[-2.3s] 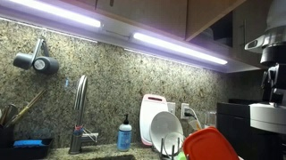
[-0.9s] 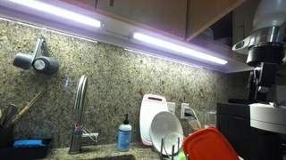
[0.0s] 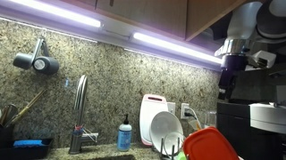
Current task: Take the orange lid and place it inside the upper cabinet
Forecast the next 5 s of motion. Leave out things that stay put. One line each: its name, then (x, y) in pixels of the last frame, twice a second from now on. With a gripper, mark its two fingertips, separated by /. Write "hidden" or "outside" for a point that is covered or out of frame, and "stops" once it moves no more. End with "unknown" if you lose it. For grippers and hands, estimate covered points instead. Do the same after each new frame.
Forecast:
gripper: (227, 99)/(221, 100) (226, 106)/(220, 108) (226, 108)/(220, 110) (227, 118)/(222, 120) (224, 125)/(219, 126) (223, 126)/(217, 128) (219, 119)/(212, 120) (224, 124)/(218, 127) (224, 125)/(219, 129) (225, 126)/(222, 130) (220, 128)/(220, 131)

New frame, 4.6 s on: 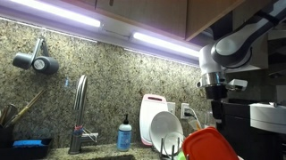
orange plastic lid: (210, 152) (210, 152) (210, 153) (210, 154) (210, 153) (210, 153) (208, 149) (208, 145) (211, 146) (211, 138) (211, 130)
gripper: (223, 126)/(221, 130) (220, 128)/(220, 132) (214, 128)/(211, 129) (215, 130)/(212, 132) (216, 135)/(214, 137) (214, 137)/(213, 138) (211, 135)/(210, 136) (209, 128)/(209, 128) (212, 130)/(211, 130) (214, 129)/(214, 130) (214, 118)/(214, 118)

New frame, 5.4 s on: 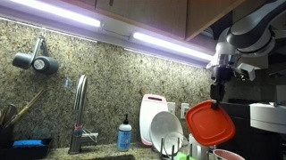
orange plastic lid: (210, 123) (205, 112) (208, 106) (216, 100) (217, 96) (216, 94) (219, 87) (226, 73) (229, 57) (229, 44) (231, 32)
gripper: (214, 109)/(213, 109) (211, 100)/(210, 100) (216, 96)/(215, 95) (225, 90)/(225, 89) (230, 89)/(230, 87) (227, 87)/(226, 86) (232, 81)/(232, 80) (242, 67)/(242, 65) (247, 53)/(248, 51) (246, 41)/(247, 39) (248, 31)/(248, 29)

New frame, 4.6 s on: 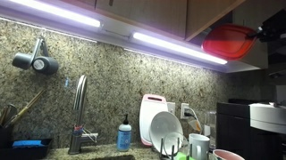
orange plastic lid: (229, 41) (231, 30) (240, 18) (241, 18) (242, 13) (246, 5) (242, 9) (240, 11) (239, 12) (242, 9) (246, 7)
gripper: (247, 39)/(247, 37) (249, 29)/(249, 26) (258, 19)/(258, 16) (258, 19)/(258, 16) (259, 12)/(260, 9) (260, 4)/(261, 0) (256, 9)/(257, 5) (252, 13)/(253, 9) (252, 13)/(252, 9) (254, 12)/(254, 8) (260, 10)/(260, 7)

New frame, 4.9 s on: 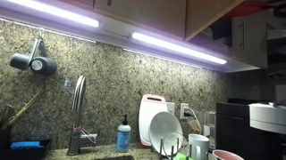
orange plastic lid: (246, 8) (250, 3) (250, 1) hidden hidden hidden hidden hidden hidden hidden hidden
gripper: (259, 9)/(259, 6) (267, 1)/outside outside outside outside outside outside outside outside outside outside

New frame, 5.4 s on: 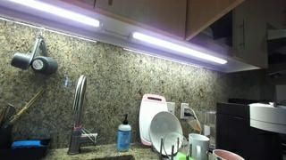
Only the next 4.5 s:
gripper: outside (235, 1)/outside (233, 2)/outside (231, 4)/(231, 2) (226, 9)/(226, 7) (221, 12)/(221, 9) (216, 18)/(216, 16) (215, 20)/(215, 18) (215, 20)/(214, 18) (214, 23)/(213, 20)

